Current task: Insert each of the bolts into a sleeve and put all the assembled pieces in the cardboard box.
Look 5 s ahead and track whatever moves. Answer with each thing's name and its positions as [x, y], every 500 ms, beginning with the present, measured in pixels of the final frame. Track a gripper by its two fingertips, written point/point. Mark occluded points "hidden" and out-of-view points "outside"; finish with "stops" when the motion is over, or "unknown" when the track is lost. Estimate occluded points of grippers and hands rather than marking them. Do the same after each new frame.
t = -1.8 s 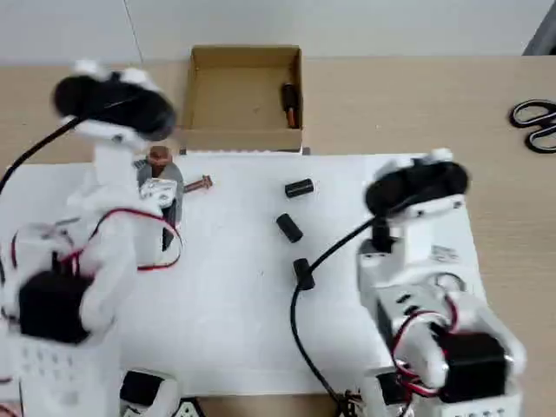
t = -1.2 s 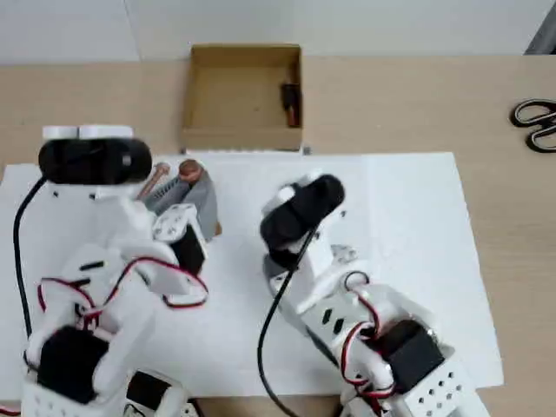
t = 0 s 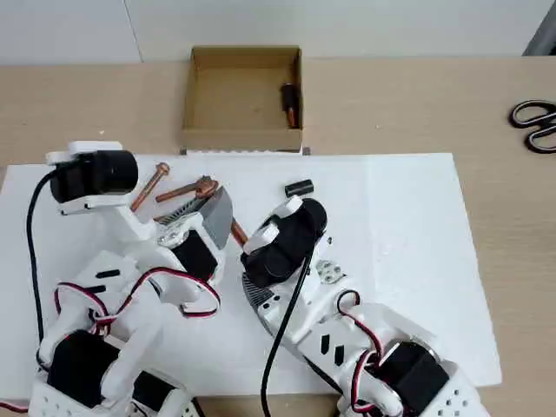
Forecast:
copper bolt: [225, 214] [234, 220] [241, 226] [246, 238] [250, 246] [253, 250] [254, 252] hidden hidden hidden [295, 66]
black sleeve: [258, 267] [263, 264] [261, 266] hidden hidden hidden hidden hidden [303, 209] [314, 141] [296, 74]
left gripper: [202, 198]/[222, 188] [213, 205]/[233, 195] [220, 212]/[241, 203] [225, 225]/[246, 220] [228, 232]/[249, 230] [223, 229]/[247, 236] [214, 223]/[235, 231] [177, 228]/[192, 228] [134, 248]/[151, 248] [139, 262]/[155, 262] [139, 262]/[155, 262]
right gripper: [248, 275]/[268, 261] [253, 272]/[273, 258] [251, 273]/[271, 260] [249, 275]/[269, 262] [250, 274]/[270, 261] [251, 274]/[271, 261] [250, 273]/[270, 260] [264, 259]/[284, 247] [294, 215]/[314, 205] [304, 146]/[325, 139] [286, 81]/[306, 74]

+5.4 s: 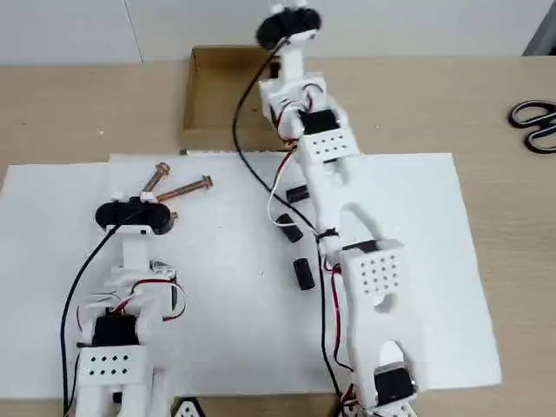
copper bolt: [275, 64] hidden hidden hidden [275, 98] stops
black sleeve: [275, 71] [268, 101] [268, 116] hidden [270, 116] stops
black sleeve: [289, 228] [289, 228] [289, 228] [289, 228] [289, 228] [289, 228] [289, 228] [287, 223] [305, 222] [345, 234] [375, 256]
left gripper: [139, 262]/[155, 262] [139, 262]/[155, 262] [139, 262]/[155, 262] [139, 262]/[155, 262] [139, 262]/[155, 262] [139, 262]/[155, 262] [139, 262]/[155, 262] [138, 260]/[154, 260] [132, 245]/[149, 245] [131, 212]/[148, 216] [150, 185]/[166, 197]
right gripper: [267, 79]/[286, 72] [261, 102]/[280, 98] [261, 121]/[282, 117] [257, 165]/[283, 160] [273, 225]/[301, 215] [276, 228]/[299, 218] [279, 232]/[297, 222] [277, 227]/[296, 218] [295, 225]/[314, 217] [336, 237]/[355, 229] [365, 257]/[385, 253]

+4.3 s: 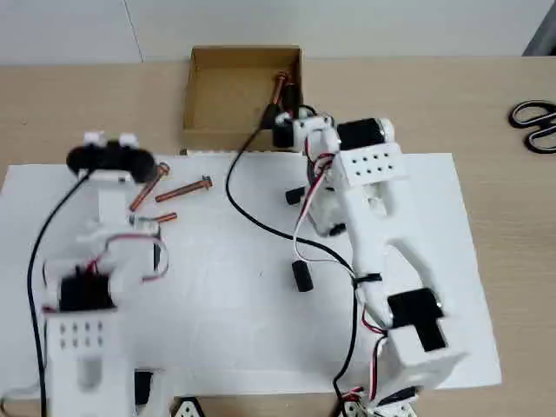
black sleeve: [334, 225] [363, 247] [393, 269] [417, 276] [418, 276] [418, 276] [411, 280] [381, 253] [372, 255] [307, 271] [290, 274]
copper bolt: [185, 189] [185, 189] [185, 189] [185, 189] hidden hidden hidden hidden [157, 184] [198, 207] [218, 217]
left gripper: [123, 223]/[141, 223] [142, 196]/[158, 204] [161, 168]/[176, 185] [169, 170]/[183, 190] [184, 177]/[197, 201] [189, 180]/[196, 195] [187, 168]/[195, 182] [172, 139]/[183, 151] [154, 160]/[171, 165] [185, 188]/[206, 184] [201, 196]/[222, 190]
right gripper: [324, 228]/[343, 220] [353, 249]/[373, 243] [382, 269]/[403, 267] [407, 275]/[427, 276] [407, 275]/[428, 276] [407, 275]/[428, 276] [400, 278]/[421, 280] [372, 256]/[393, 253] [360, 263]/[382, 255] [295, 279]/[317, 266] [279, 282]/[300, 269]

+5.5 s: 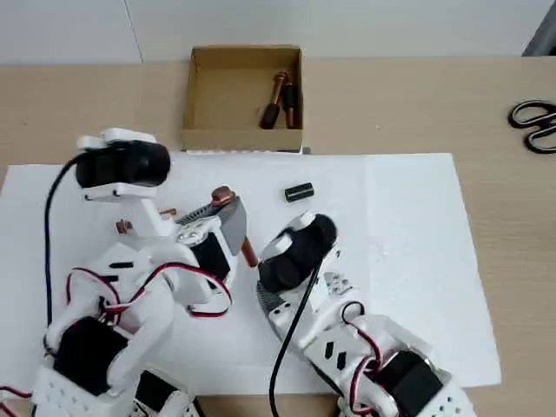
black sleeve: [274, 277] [272, 280] [276, 280] hidden hidden hidden hidden hidden [317, 247] [309, 212] [279, 129]
copper bolt: [237, 227] [246, 229] [260, 250] hidden hidden hidden hidden hidden hidden [309, 207] [278, 126]
left gripper: [216, 204]/[238, 196] [226, 207]/[247, 200] [241, 231]/[262, 229] [248, 242]/[270, 249] [250, 245]/[274, 263] [252, 248]/[277, 276] [220, 243]/[241, 262] [187, 239]/[206, 248] [162, 239]/[178, 240] [163, 255]/[179, 256] [163, 255]/[179, 256]
right gripper: [262, 286]/[283, 272] [261, 289]/[281, 275] [264, 290]/[285, 276] [267, 289]/[288, 276] [268, 289]/[289, 275] [269, 288]/[290, 274] [283, 277]/[304, 264] [296, 266]/[317, 255] [306, 252]/[327, 243] [299, 217]/[320, 208] [270, 138]/[289, 129]

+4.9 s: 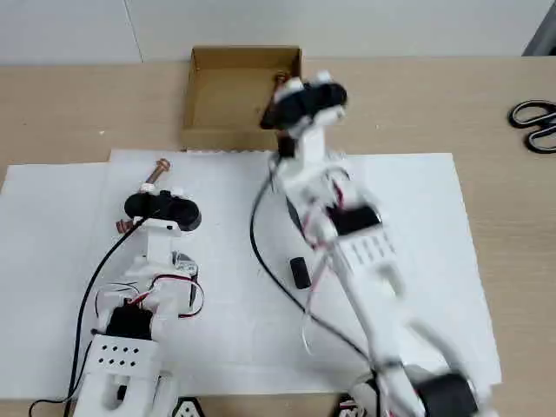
black sleeve: [286, 146] [257, 89] [246, 84] [247, 95] [248, 104] [250, 112] stops
copper bolt: [285, 142] [257, 87] [246, 82] [247, 92] [248, 100] [250, 107] stops
right gripper: [276, 155]/[296, 146] [249, 98]/[268, 90] [238, 92]/[257, 85] [238, 102]/[258, 96] [238, 113]/[260, 106] [239, 123]/[262, 117] [252, 159]/[277, 152] [273, 211]/[300, 204] [284, 253]/[312, 244] [280, 273]/[309, 262] [283, 275]/[310, 263]

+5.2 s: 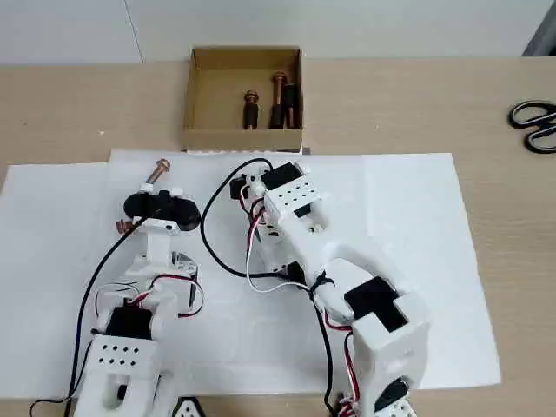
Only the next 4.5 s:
black sleeve: [297, 274] [297, 273] [298, 265] [308, 248] [309, 234] [310, 229] [317, 228] [319, 208] [352, 213] hidden
left gripper: [163, 255]/[179, 256] [163, 255]/[179, 256] [163, 255]/[179, 256] [163, 255]/[179, 256] [163, 255]/[179, 256] [163, 255]/[179, 256] [163, 255]/[179, 256] [162, 253]/[177, 255] [135, 218]/[152, 219] [124, 189]/[142, 191]
right gripper: [284, 275]/[310, 264] [285, 275]/[307, 265] [287, 266]/[306, 258] [297, 249]/[316, 242] [299, 236]/[318, 229] [300, 231]/[320, 224] [307, 229]/[327, 223] [308, 210]/[329, 204] [341, 213]/[362, 210] [367, 232]/[387, 231]

